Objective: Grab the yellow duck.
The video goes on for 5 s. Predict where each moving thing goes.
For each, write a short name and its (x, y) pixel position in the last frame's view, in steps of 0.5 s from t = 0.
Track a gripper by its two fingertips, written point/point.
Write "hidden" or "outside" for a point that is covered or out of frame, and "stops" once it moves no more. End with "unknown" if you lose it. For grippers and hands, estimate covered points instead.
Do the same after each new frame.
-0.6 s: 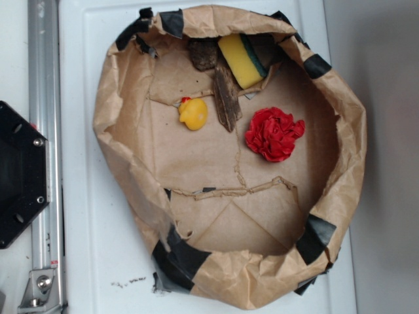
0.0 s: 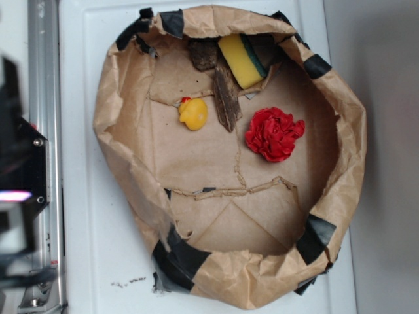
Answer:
dark brown rock: (204, 54) hidden hidden hidden hidden hidden hidden hidden hidden (215, 52) (215, 52)
black robot gripper: outside outside (204, 150)/(192, 82) (203, 148)/(191, 81) (200, 144)/(188, 81) (197, 140)/(186, 80) (197, 138)/(186, 79) (204, 138)/(193, 79) (218, 143)/(207, 84) (185, 171)/(178, 109) (178, 177)/(173, 114)

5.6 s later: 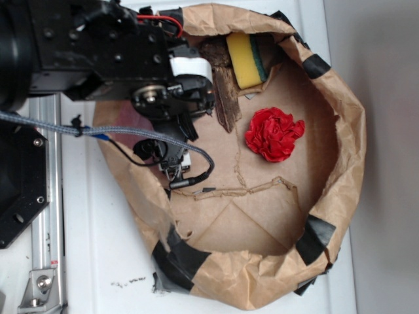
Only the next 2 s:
black robot gripper: (177, 167)/(167, 98) (179, 175)/(169, 107) (185, 187)/(174, 123) (186, 191)/(175, 130) (183, 192)/(172, 132)

